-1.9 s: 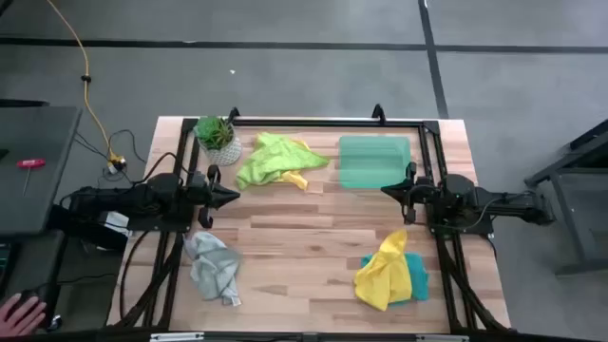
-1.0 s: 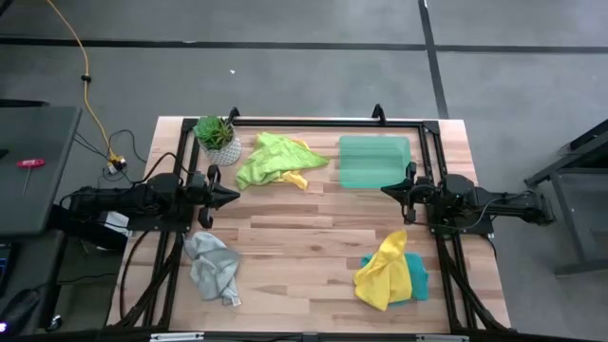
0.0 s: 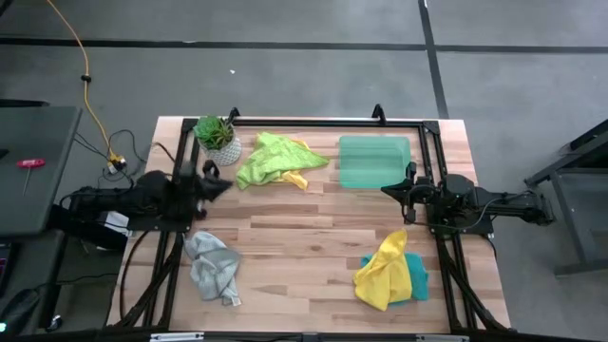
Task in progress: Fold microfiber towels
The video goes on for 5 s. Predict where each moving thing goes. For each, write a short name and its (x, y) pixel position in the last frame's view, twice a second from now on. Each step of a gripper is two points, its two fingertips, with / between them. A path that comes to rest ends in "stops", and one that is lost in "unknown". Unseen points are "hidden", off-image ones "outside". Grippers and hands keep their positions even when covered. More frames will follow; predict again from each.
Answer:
green microfiber towel: (276, 159) (276, 159) (276, 159) (276, 159) (277, 159) (273, 167) (272, 180) (274, 187) (279, 194) (282, 201) (282, 206)
yellow microfiber towel: (285, 165) (285, 165) (285, 165) (285, 165) (285, 165) (282, 171) (276, 187) (273, 196) stops
robot's left gripper: (233, 181)/(232, 181) (257, 175)/(257, 175) (245, 194)/(252, 198) (239, 185)/(248, 189) (240, 187)/(244, 191) (244, 197)/(244, 197) (268, 207)/(268, 207) (265, 213)/(265, 213) (276, 197)/(276, 197) (272, 209)/(272, 209) (259, 229)/(259, 229)
robot's right gripper: (381, 189)/(381, 189) (381, 189)/(381, 189) (381, 189)/(381, 189) (381, 189)/(381, 189) (381, 189)/(381, 189) (381, 189)/(381, 189) (381, 189)/(381, 189) (381, 188)/(381, 188) (392, 170)/(392, 170) (350, 195)/(350, 195) (320, 225)/(320, 215)

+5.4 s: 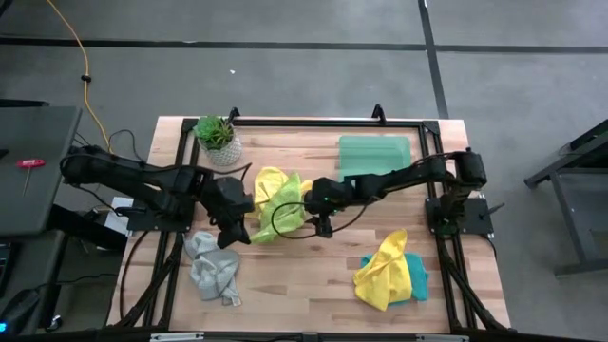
green microfiber towel: (281, 210) (281, 210) (281, 210) (281, 210) (285, 209) (296, 215) (296, 213) (294, 178) (293, 174) (295, 183) (298, 182)
yellow microfiber towel: (273, 194) (273, 194) (273, 194) (273, 194) (273, 194) (274, 194) (274, 192) (276, 158) stops
robot's left gripper: (249, 243)/(249, 243) (250, 244)/(250, 244) (250, 244)/(250, 244) (250, 244)/(250, 244) (258, 217)/(258, 217) (274, 237)/(274, 237) (270, 210)/(270, 210) (268, 170)/(268, 170) (273, 159)/(273, 159) (267, 176)/(267, 176) (263, 182)/(263, 182)
robot's right gripper: (306, 222)/(306, 211) (303, 217)/(303, 206) (301, 216)/(302, 206) (301, 211)/(301, 211) (318, 189)/(318, 189) (331, 208)/(331, 208) (326, 210)/(326, 210) (324, 192)/(324, 192) (323, 175)/(323, 175) (329, 180)/(329, 180) (333, 171)/(333, 171)

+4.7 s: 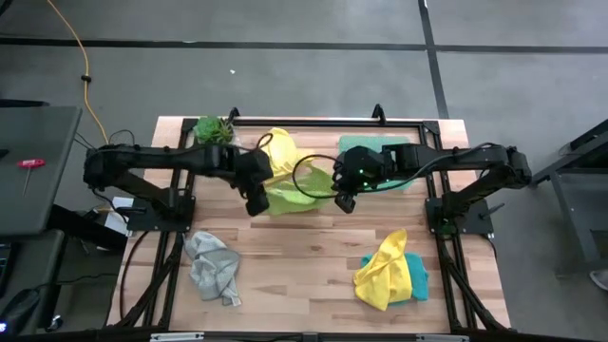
green microfiber towel: (297, 190) (298, 175) (298, 175) (299, 218) (299, 236) stops
robot's left gripper: (265, 194)/(265, 194) (252, 160)/(252, 160) (236, 156)/(236, 156) (241, 232)/(241, 232) (249, 262)/(249, 262) (255, 241)/(255, 241) (257, 236)/(257, 236) (255, 227)/(257, 229) (254, 207)/(258, 216) (258, 228)/(260, 236) (259, 226)/(261, 236)
robot's right gripper: (333, 189)/(333, 189) (338, 153)/(338, 153) (346, 161)/(346, 161) (348, 226)/(348, 226) (350, 251)/(350, 251) (343, 219)/(343, 219) (340, 215)/(340, 215) (338, 209)/(341, 207) (336, 200)/(343, 194) (331, 207)/(337, 201) (330, 224)/(332, 216)

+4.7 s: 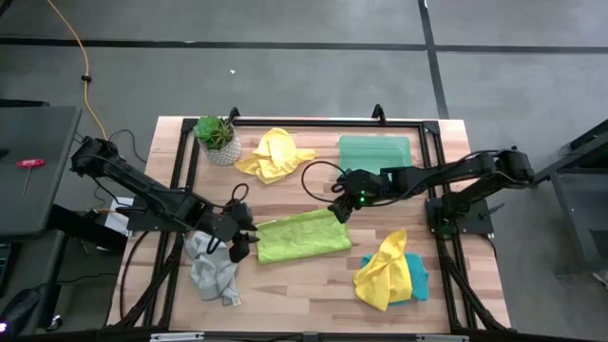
robot's left gripper: (257, 231)/(259, 240) (260, 222)/(262, 231) (266, 233)/(267, 242) (268, 259)/(268, 269) (265, 257)/(266, 267) (264, 259)/(264, 261) (261, 262)/(261, 262) (260, 248)/(260, 248) (265, 229)/(265, 229) (265, 227)/(265, 228) (257, 212)/(260, 221)
robot's right gripper: (328, 208)/(333, 203) (340, 237)/(339, 226) (348, 250)/(345, 239) (346, 244)/(343, 233) (346, 247)/(342, 237) (343, 252)/(340, 242) (345, 252)/(345, 251) (344, 249)/(344, 249) (346, 232)/(346, 232) (345, 230)/(345, 229) (343, 221)/(347, 211)

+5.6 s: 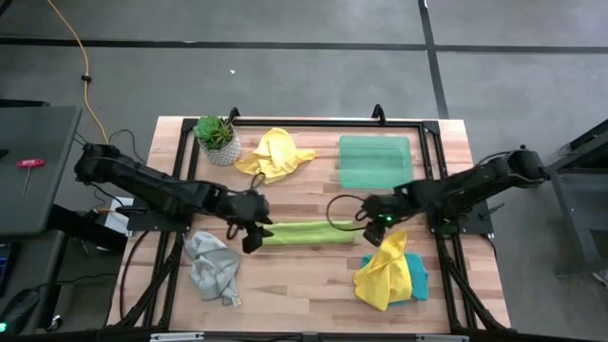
green microfiber towel: (306, 233) (306, 233) (306, 233) (306, 233) (309, 232) (316, 229) (319, 227) (309, 229) stops
robot's left gripper: (272, 225)/(274, 235) (260, 223)/(261, 232) (255, 230)/(257, 240) (251, 234)/(254, 244) (253, 234)/(255, 243) (263, 232)/(265, 241) (279, 231)/(279, 231) (284, 229)/(284, 229) stops
robot's right gripper: (366, 234)/(372, 226) (362, 233)/(370, 231) (348, 235)/(356, 233) (344, 233)/(352, 232) (351, 227)/(352, 227) (368, 219)/(368, 219) (359, 220)/(359, 220) (329, 227)/(329, 227) (299, 228)/(299, 228) (292, 231)/(292, 231) (291, 232)/(292, 232)

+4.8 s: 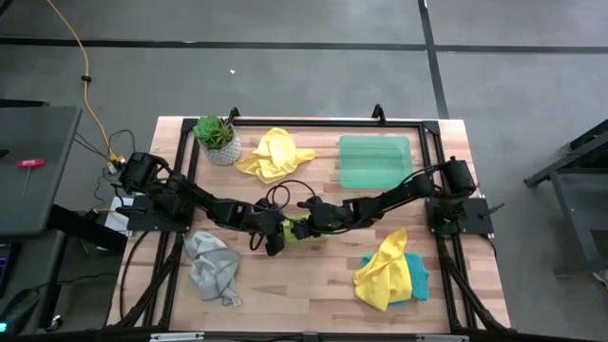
robot's left gripper: (286, 229)/(286, 229) (286, 228)/(286, 228) (280, 221)/(280, 221) (299, 227)/(299, 227) (298, 229)/(298, 229) (291, 227)/(291, 227) (284, 229)/(284, 229) (282, 234)/(282, 234) (288, 226)/(288, 226) stops
robot's right gripper: (292, 230)/(292, 230) (286, 233)/(291, 230) (325, 223)/(331, 214) (332, 229)/(332, 229) (323, 235)/(323, 235) (324, 229)/(324, 229) (326, 229)/(332, 227) (310, 229)/(320, 229) (302, 230)/(312, 227) (305, 223)/(308, 221) (307, 222)/(307, 222)

